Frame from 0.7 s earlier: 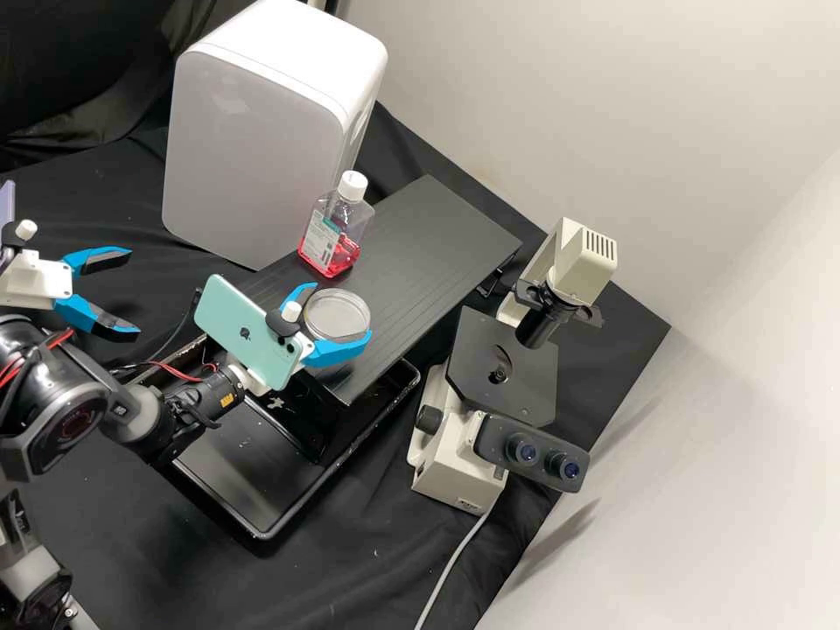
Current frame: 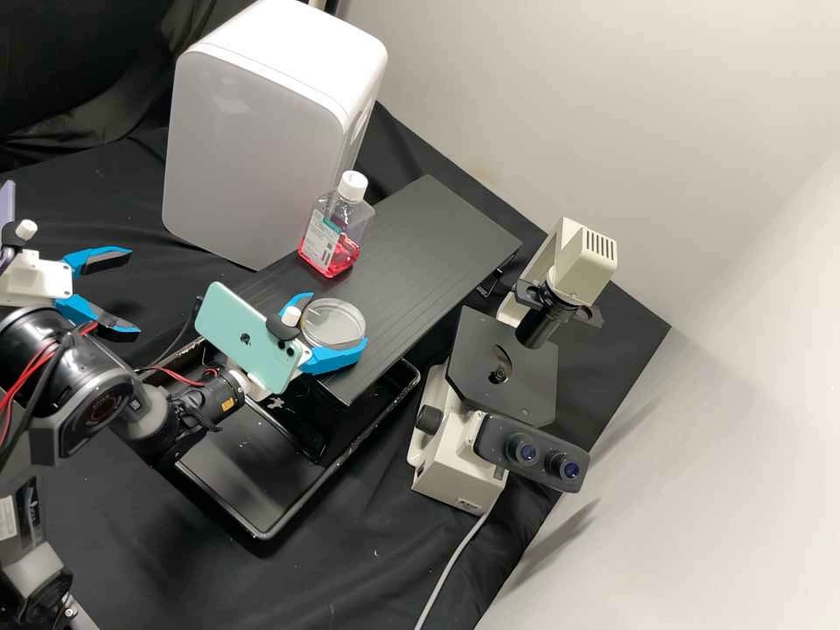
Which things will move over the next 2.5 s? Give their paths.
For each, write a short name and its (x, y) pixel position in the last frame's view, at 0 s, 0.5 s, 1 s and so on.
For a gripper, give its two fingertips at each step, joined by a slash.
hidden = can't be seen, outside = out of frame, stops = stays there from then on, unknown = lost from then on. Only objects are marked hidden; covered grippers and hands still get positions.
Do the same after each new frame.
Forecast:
robot's right gripper: (364, 349)/(303, 297) (377, 367)/(302, 299) (378, 370)/(305, 301) (382, 369)/(308, 298) (378, 356)/(319, 300) (383, 366)/(309, 295)

